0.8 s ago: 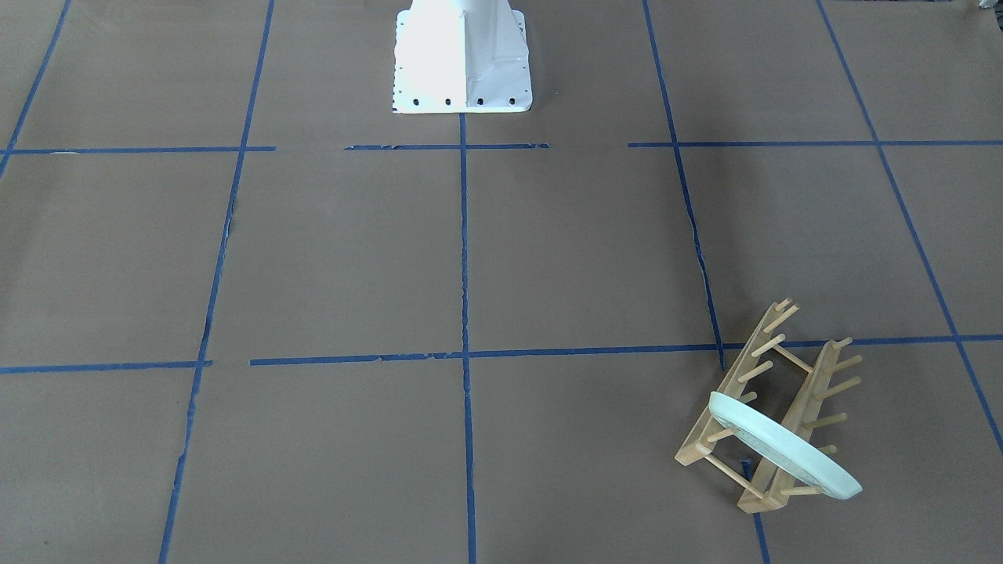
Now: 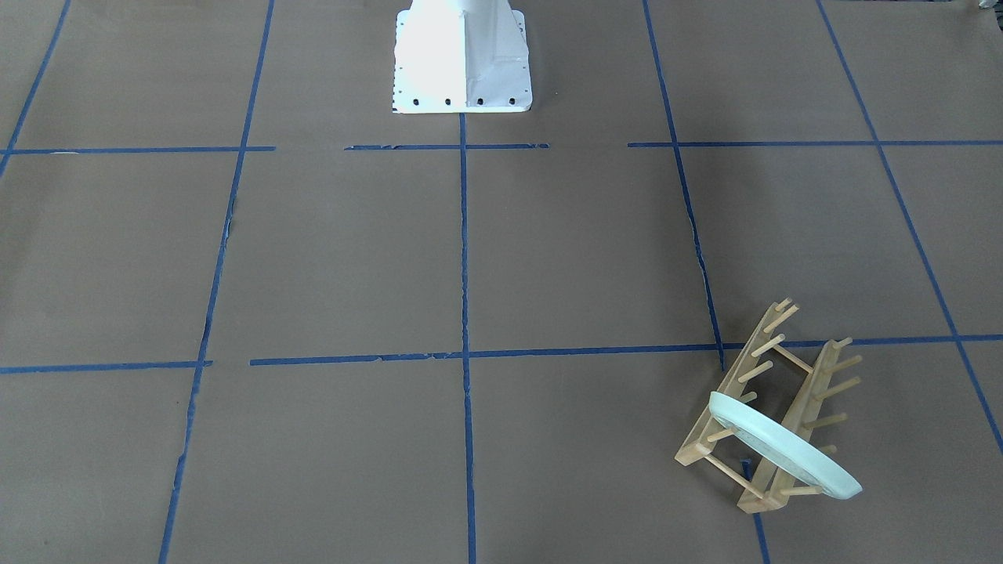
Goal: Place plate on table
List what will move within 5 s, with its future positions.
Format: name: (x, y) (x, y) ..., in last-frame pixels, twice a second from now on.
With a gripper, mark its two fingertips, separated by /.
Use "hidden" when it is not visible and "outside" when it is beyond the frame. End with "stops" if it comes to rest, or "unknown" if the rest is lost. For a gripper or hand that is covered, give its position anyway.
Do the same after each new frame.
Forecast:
pale green plate: (782, 448) (782, 448) (782, 448) (782, 448) (782, 448) (782, 448) (782, 448) (783, 449) (785, 450) (787, 451) (754, 399)
robot's left gripper: outside outside outside (946, 355)/(928, 361) (878, 401)/(898, 427) (818, 417)/(848, 453) (799, 432)/(814, 454) (800, 439)/(812, 455) (807, 452)/(818, 467) (819, 472)/(820, 473) (853, 437)/(854, 438)

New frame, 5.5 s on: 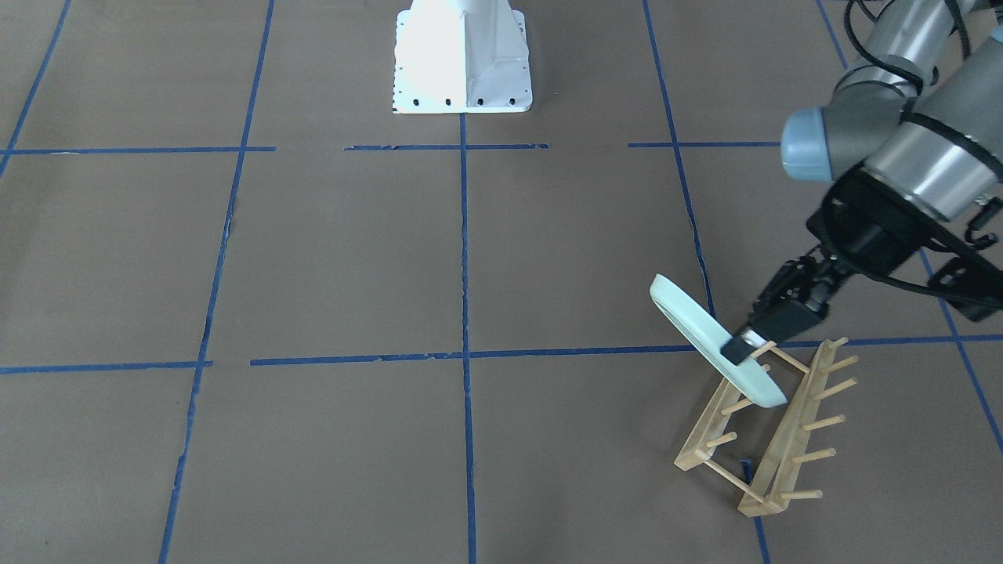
pale green plate: (716, 340) (655, 291) (614, 258) (605, 248) stops
robot's left gripper: (738, 353)/(738, 354) (591, 286)/(590, 287) (554, 261)/(552, 262) (554, 255)/(545, 259) (625, 240)/(566, 250) (857, 286)/(786, 273) outside outside outside outside outside

